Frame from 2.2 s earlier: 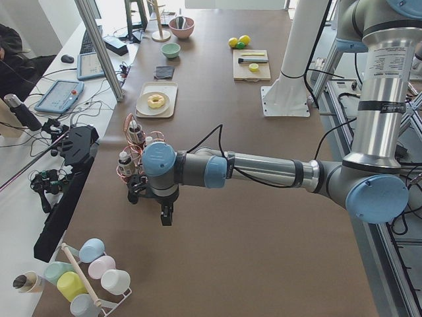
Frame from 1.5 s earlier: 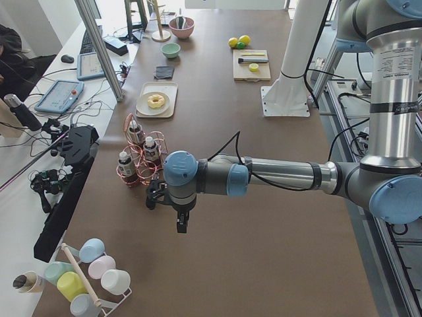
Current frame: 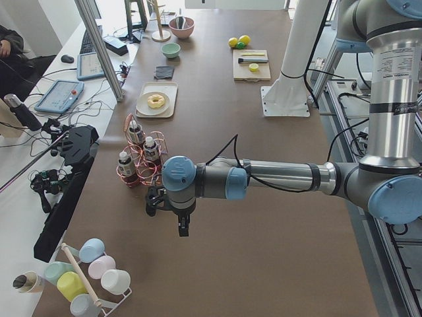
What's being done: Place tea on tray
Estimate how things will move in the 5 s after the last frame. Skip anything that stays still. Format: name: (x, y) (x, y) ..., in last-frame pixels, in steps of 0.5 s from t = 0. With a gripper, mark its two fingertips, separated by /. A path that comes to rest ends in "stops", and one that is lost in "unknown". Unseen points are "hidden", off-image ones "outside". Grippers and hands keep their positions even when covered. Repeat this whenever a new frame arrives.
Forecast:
robot's left gripper: (185, 231)/(186, 206) (185, 232)/(186, 207) (186, 232)/(187, 207) (185, 231)/(186, 207) (183, 229)/(184, 204) (183, 226)/(184, 202) (169, 194)/(175, 171) (148, 146)/(159, 127) (148, 141)/(155, 121) (151, 148)/(158, 130) (154, 141)/(158, 125)

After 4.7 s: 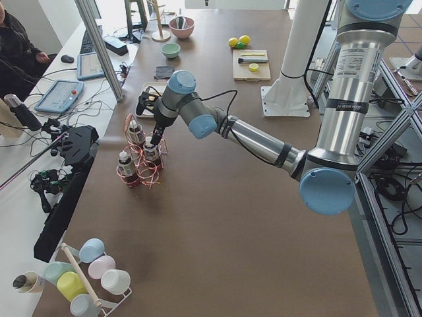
tea bottle with white cap: (152, 154) (152, 154) (152, 154) (152, 154) (152, 154) (152, 154) (151, 152) (148, 145) (148, 136) (165, 118) (181, 102)
robot's left gripper: (152, 144)/(158, 126) (152, 141)/(157, 126) (149, 142)/(154, 128) (148, 148)/(154, 135) (147, 147)/(153, 135) (147, 146)/(152, 136) (147, 145)/(150, 139) (141, 141)/(144, 135) (141, 121)/(144, 116) (158, 103)/(160, 97) (178, 82)/(179, 78)

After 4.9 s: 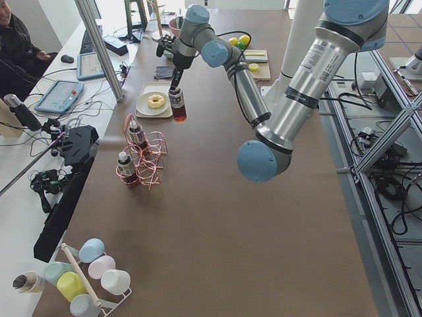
tea bottle with white cap: (177, 105) (192, 92) (204, 84) (211, 86) stops
robot's left gripper: (173, 89)/(174, 85) (190, 71)/(191, 67) (204, 70)/(204, 67) (209, 74)/(210, 71) (208, 77)/(209, 74) (207, 77)/(209, 68) (201, 78)/(203, 67) (189, 91)/(191, 80) (177, 108)/(179, 96) (172, 138)/(176, 124) (166, 172)/(170, 154)
robot's right gripper: (206, 10)/(207, 5) (206, 10)/(207, 5) (206, 9)/(206, 5) (206, 9)/(206, 4) (205, 9)/(206, 4) (205, 9)/(205, 4) (204, 8)/(204, 4) (201, 8)/(201, 3) (197, 10)/(198, 5) (196, 14)/(196, 9) (193, 23)/(195, 18)

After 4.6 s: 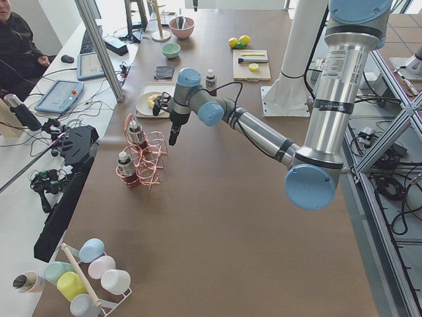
tea bottle with white cap: (211, 89) (211, 89) (211, 89) (211, 89) (211, 89) (211, 89) (211, 89) (211, 89) (211, 88) (210, 87) (196, 75)
robot's left gripper: (171, 145)/(176, 130) (165, 179)/(170, 160) (164, 207)/(168, 184) (173, 220)/(175, 196) (177, 226)/(179, 202) (177, 228)/(179, 204) (176, 228)/(178, 204) stops
robot's right gripper: (196, 15)/(196, 11) (193, 26)/(195, 21) (198, 51)/(200, 45) (209, 64)/(211, 58) (214, 72)/(215, 64) (211, 77)/(212, 69) (210, 78)/(211, 71) (208, 79)/(209, 73) (208, 79)/(209, 73) (208, 77)/(209, 74) (198, 63)/(198, 60)

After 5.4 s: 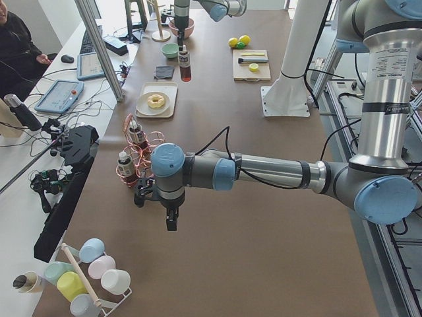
tea bottle with white cap: (185, 65) (166, 66) (160, 71) (160, 74) (159, 76) stops
robot's left gripper: (173, 226)/(175, 202) (172, 228)/(174, 204) (164, 229)/(167, 205) (161, 227)/(164, 203) (160, 226)/(162, 202) (159, 225)/(162, 201) (161, 227)/(163, 203) (163, 229)/(165, 205) (166, 233)/(168, 208) stops
robot's right gripper: (181, 54)/(182, 51) (161, 55)/(162, 52) (155, 61)/(156, 58) (156, 64)/(156, 61) (155, 64)/(156, 61) (154, 62)/(156, 54) (173, 42)/(174, 35) (192, 28)/(193, 18) (200, 15)/(200, 8) (201, 12)/(201, 7) (200, 7)/(200, 2)

